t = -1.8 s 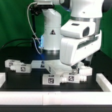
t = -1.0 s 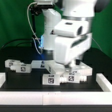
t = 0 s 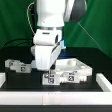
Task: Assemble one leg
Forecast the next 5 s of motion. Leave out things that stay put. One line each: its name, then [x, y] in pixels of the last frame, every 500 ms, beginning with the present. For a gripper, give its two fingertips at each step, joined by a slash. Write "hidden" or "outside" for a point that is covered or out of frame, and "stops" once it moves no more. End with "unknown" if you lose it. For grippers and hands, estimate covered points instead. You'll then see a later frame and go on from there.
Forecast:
white table leg with threaded end: [54, 80] [54, 80] [54, 80] [44, 79] [27, 77] stops
gripper: [48, 77]/[52, 70] [45, 82]/[49, 74] [45, 82]/[48, 77] [30, 80]/[31, 76] [19, 79]/[20, 76] [19, 81]/[22, 74] [39, 75]/[43, 68] [44, 74]/[49, 68] [64, 74]/[70, 67] [73, 76]/[79, 69] [76, 82]/[81, 75]

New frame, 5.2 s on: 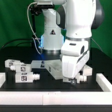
white table leg with threaded end: [74, 78] [74, 78] [71, 69] [80, 72] [83, 83] [83, 83] [83, 83] [83, 83] [82, 83] [60, 82] [37, 84]
gripper: [75, 83]/[80, 76] [76, 81]/[79, 77] [73, 73]/[75, 69] [87, 68]/[89, 66] [87, 69]/[89, 66] [82, 75]/[86, 69] [80, 80]/[85, 73] [82, 88]/[88, 81] [83, 86]/[86, 83] [63, 84]/[64, 80] [36, 88]/[37, 84]

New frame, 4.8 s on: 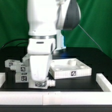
white table leg with threaded end: [41, 83] [29, 86] [27, 87] stops
gripper: [44, 85]/[45, 82] [29, 90]/[30, 86] [28, 91]/[32, 83] [40, 68]/[50, 64] [42, 67]/[53, 63] [49, 68]/[62, 65] [48, 68]/[62, 65] [41, 68]/[56, 66] [44, 72]/[54, 70] [49, 71]/[50, 71] [46, 71]/[47, 71]

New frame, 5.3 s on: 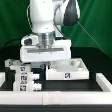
white square tabletop: [67, 70] [72, 76] [73, 77] [77, 81] [81, 84] stops
gripper: [46, 71]/[48, 71] [50, 78]/[51, 78] [50, 79]/[52, 79] [55, 85]/[56, 85] [55, 87]/[57, 87] [52, 86]/[60, 87] [46, 78]/[65, 79] [41, 70]/[60, 69] [38, 68]/[57, 68] [35, 64]/[53, 67] [32, 63]/[48, 67]

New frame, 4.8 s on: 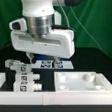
white table leg with threaded end: [27, 77] [27, 77] [27, 77] [27, 77] [27, 77] [27, 77] [27, 77] [27, 77] [29, 74] [35, 66] [42, 57]
gripper: [35, 64]/[53, 67] [26, 64]/[42, 67] [27, 64]/[41, 67] [29, 64]/[32, 71] [25, 64]/[25, 70] [20, 64]/[20, 71] [17, 70]/[15, 77] [19, 73]/[18, 81] [21, 75]/[20, 82] [21, 77]/[20, 80] [27, 63]/[27, 66]

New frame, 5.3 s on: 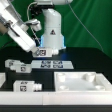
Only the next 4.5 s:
white table leg with threaded end: [45, 52] [57, 53] [73, 54] [81, 55] [84, 55] [87, 57] [89, 55] [89, 54] [95, 59] [98, 62]
gripper: [37, 53]/[39, 54] [48, 53]/[51, 54] [64, 51]/[69, 51] [79, 50]/[86, 50] [79, 50]/[86, 51] [87, 52]/[96, 52] [86, 52]/[95, 52] [85, 48]/[94, 48] [92, 55]/[101, 56] [95, 56]/[104, 56]

